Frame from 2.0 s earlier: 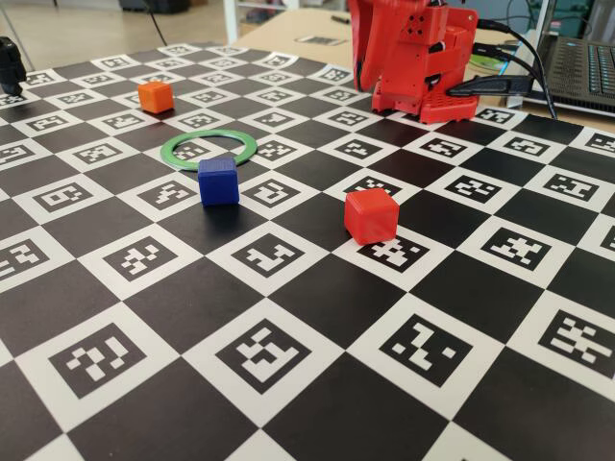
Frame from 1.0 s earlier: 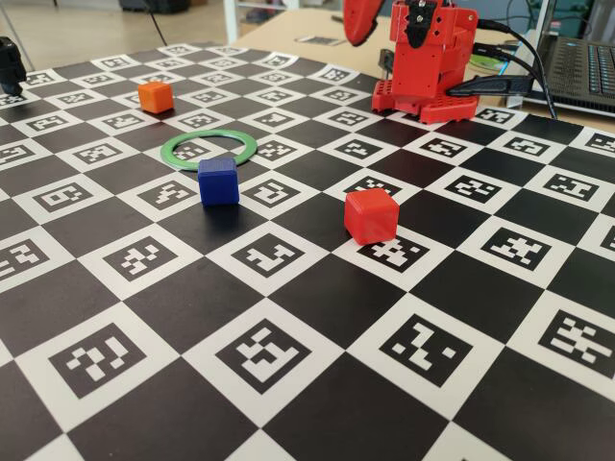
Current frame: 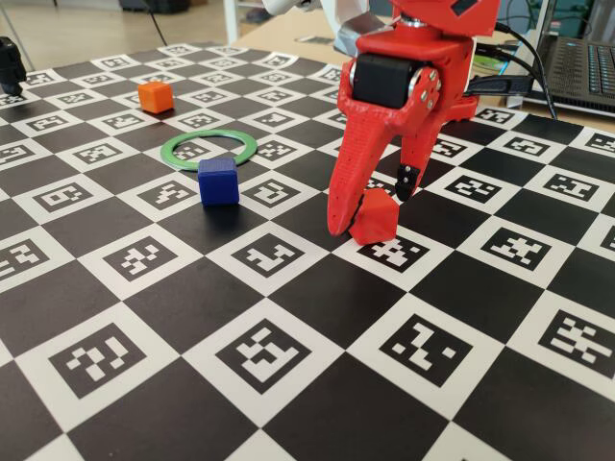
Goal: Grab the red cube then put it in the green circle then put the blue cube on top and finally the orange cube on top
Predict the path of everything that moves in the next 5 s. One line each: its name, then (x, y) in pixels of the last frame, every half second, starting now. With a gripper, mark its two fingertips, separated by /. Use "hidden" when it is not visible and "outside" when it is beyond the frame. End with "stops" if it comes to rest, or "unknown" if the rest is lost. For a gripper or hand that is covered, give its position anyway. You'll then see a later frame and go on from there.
red cube: (371, 216) (368, 217) (365, 218) (362, 219) (356, 173) (300, 109) (211, 64) (196, 85) (202, 104) (207, 123) (210, 135)
red robot gripper: (336, 235)/(404, 200) (324, 237)/(398, 206) (311, 238)/(393, 213) (298, 239)/(387, 220) (317, 197)/(378, 171) (278, 131)/(320, 108) (190, 79)/(228, 66) (177, 98)/(213, 86) (183, 118)/(219, 105) (190, 138)/(224, 123) (189, 144)/(228, 129)

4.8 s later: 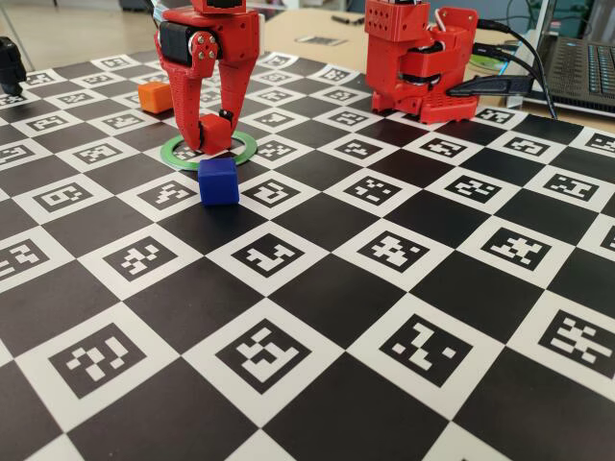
blue cube: (218, 181) (218, 181) (218, 181) (218, 181) (218, 181) (218, 181) (218, 181) (218, 181) (217, 181) (216, 181) (200, 115)
red robot gripper: (194, 150)/(228, 134) (181, 136)/(228, 120) (169, 123)/(229, 107) (154, 93)/(239, 82) (176, 161)/(257, 138) (170, 178)/(259, 162) (155, 177)/(255, 172) (146, 177)/(252, 180) (167, 183)/(246, 183) (188, 188)/(241, 186) (175, 123)/(223, 119)

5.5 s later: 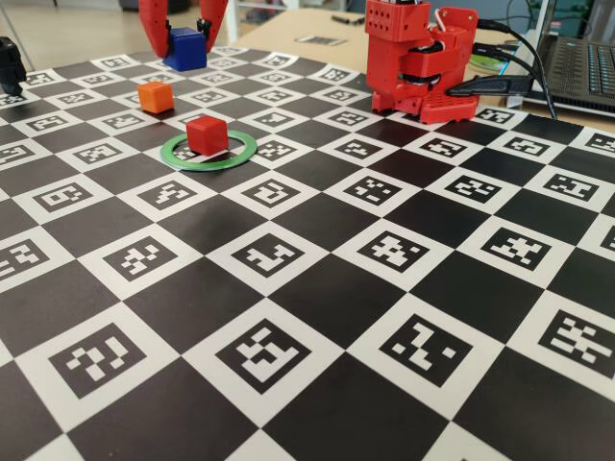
blue cube: (184, 49) (191, 68) (197, 87) (203, 107) stops
red robot gripper: (162, 58)/(206, 52) (170, 77)/(210, 69) (178, 96)/(215, 86) (186, 115)/(220, 103) (178, 118)/(230, 104) (137, 74)/(205, 70) (106, 52)/(175, 51) (106, 73)/(170, 67) (113, 98)/(176, 89) (127, 109)/(177, 98) (142, 109)/(177, 98)

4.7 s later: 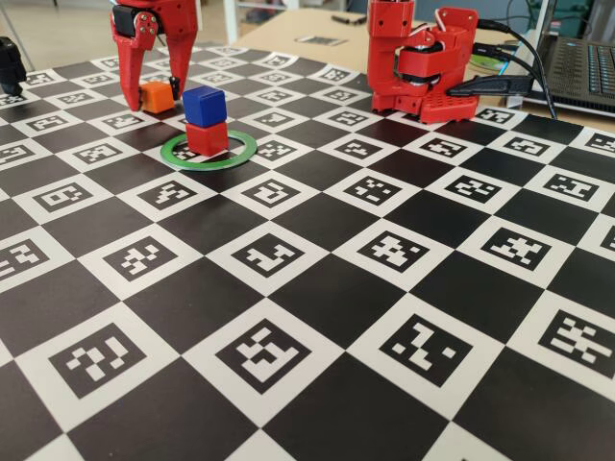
orange cube: (157, 97) (161, 95) (164, 48) (174, 35) (189, 43) (205, 51) (201, 61) (204, 72) stops
red robot gripper: (135, 110)/(177, 99) (147, 109)/(178, 97) (147, 63)/(180, 52) (155, 50)/(190, 38) (169, 60)/(205, 45) (183, 70)/(221, 52) (179, 79)/(218, 63) (184, 91)/(221, 72) (184, 92)/(222, 73) outside outside

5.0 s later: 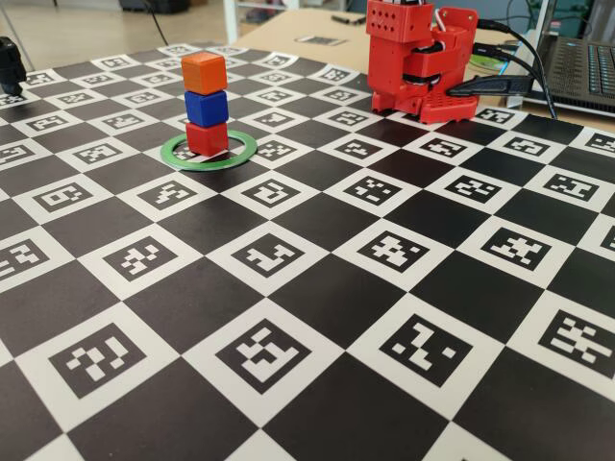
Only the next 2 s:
red robot gripper: outside outside (342, 115)/(333, 118) (346, 133)/(336, 134) (346, 133)/(336, 134)

